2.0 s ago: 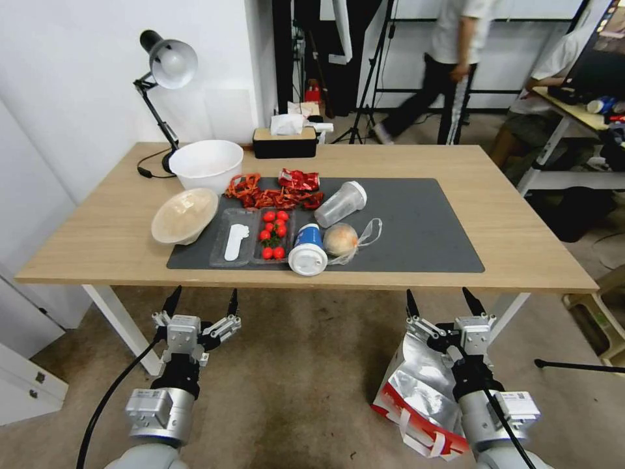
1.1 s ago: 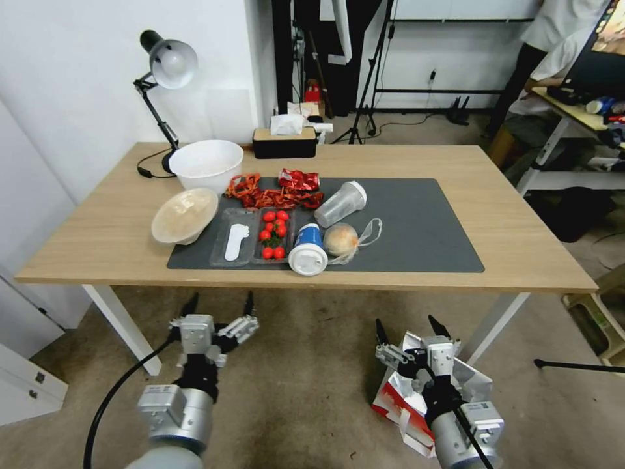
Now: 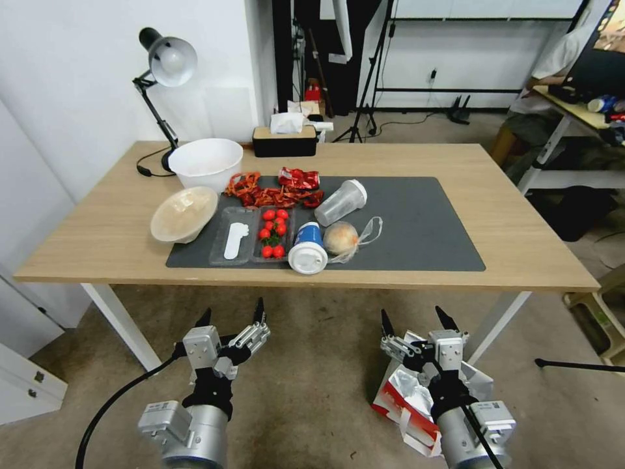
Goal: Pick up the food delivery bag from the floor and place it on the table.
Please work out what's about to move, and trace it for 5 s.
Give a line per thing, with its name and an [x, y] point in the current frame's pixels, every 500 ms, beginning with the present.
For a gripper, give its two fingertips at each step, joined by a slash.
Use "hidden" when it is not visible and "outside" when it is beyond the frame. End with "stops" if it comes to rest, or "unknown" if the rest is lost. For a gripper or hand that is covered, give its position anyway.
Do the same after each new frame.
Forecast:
red and white food delivery bag: [431, 391] [432, 389] [435, 387] [438, 384] [440, 382] [443, 379] [446, 376] [448, 373] [451, 371] [454, 369] [457, 366]

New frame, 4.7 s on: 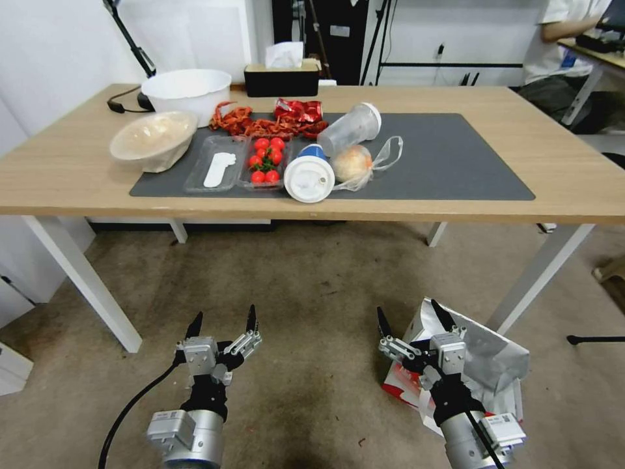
red and white food delivery bag: [455, 367] [458, 365] [461, 362] [464, 360] [467, 357] [470, 354] [474, 352] [479, 349] stops
robot's right gripper: [432, 301]/[380, 309] [431, 303]/[379, 311] [429, 305]/[378, 312] [429, 305]/[378, 313] [428, 305]/[377, 313] [428, 305]/[377, 313] [429, 305]/[378, 314] [427, 306]/[377, 315] [425, 309]/[375, 318] [434, 300]/[389, 316] [482, 282]/[443, 302]

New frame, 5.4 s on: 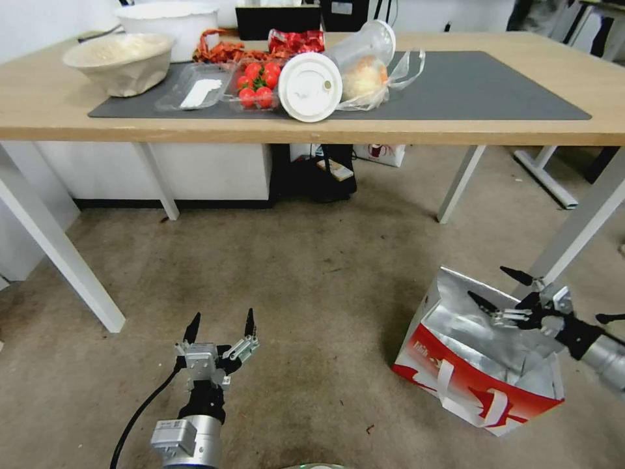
red and white food delivery bag: [479, 350] [479, 350] [479, 350] [479, 350] [479, 350] [479, 350] [480, 351] [480, 357] [483, 372] [493, 384] [502, 396]
robot's right gripper: [500, 270]/[468, 294] [523, 272]/[496, 295] [529, 289]/[508, 315] [535, 295]/[518, 324] [537, 302]/[521, 330] [525, 310]/[515, 328] [520, 325]/[518, 328] [513, 323]/[513, 324] [506, 324]/[506, 324] [511, 324]/[511, 324] [508, 317]/[508, 317]

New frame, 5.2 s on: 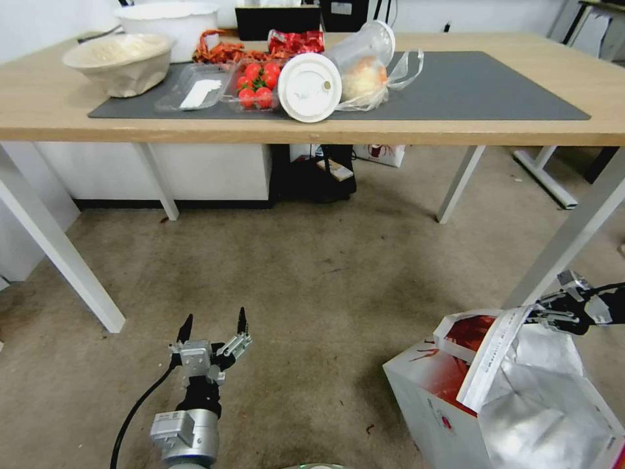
red and white food delivery bag: [506, 401] [504, 402] [500, 405] [495, 407] [493, 406] [491, 406] [489, 405] [486, 405] [479, 403] [472, 403] [470, 404]
robot's left gripper: [195, 316]/[244, 309] [190, 310]/[240, 302] [186, 308]/[237, 300] stops
robot's right gripper: [504, 317]/[504, 317] [500, 318]/[500, 318] [495, 321]/[495, 321] [489, 323]/[489, 323] [487, 322]/[487, 322] [485, 321]/[485, 322] [484, 321]/[484, 321] [482, 320]/[482, 320] [476, 318]/[476, 318] [469, 318]/[469, 318] [466, 319]/[466, 320]

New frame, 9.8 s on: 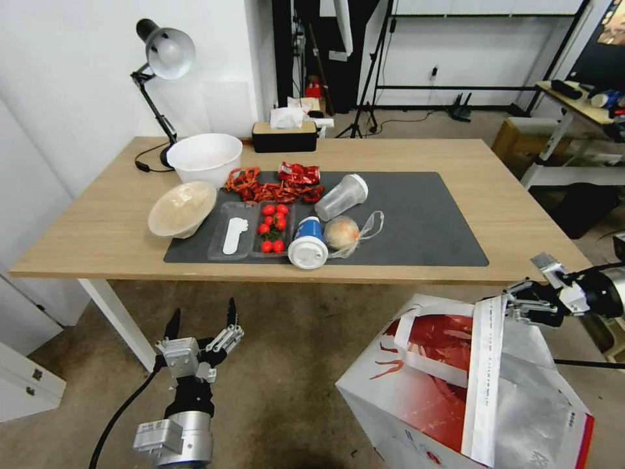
red and white food delivery bag: [470, 400] [477, 404] [474, 393] [462, 314] [451, 234] [444, 170] [458, 168] [473, 165] [483, 159] [478, 151] [472, 151]
robot's left gripper: [182, 309]/[233, 299] [178, 309]/[229, 297] [174, 309]/[226, 297] [172, 310]/[225, 297] [171, 311]/[224, 298] [177, 310]/[228, 299] [182, 313]/[234, 303] [185, 315]/[236, 306] [188, 319]/[239, 311] stops
robot's right gripper: [467, 313]/[467, 314] [480, 303]/[480, 303] [481, 283]/[481, 283] [491, 204]/[491, 205] [502, 117]/[502, 117] [527, 92]/[527, 92] [540, 124]/[540, 124] [555, 140]/[555, 139] [549, 161]/[549, 160] [534, 158]/[534, 158] [532, 158]/[532, 158]

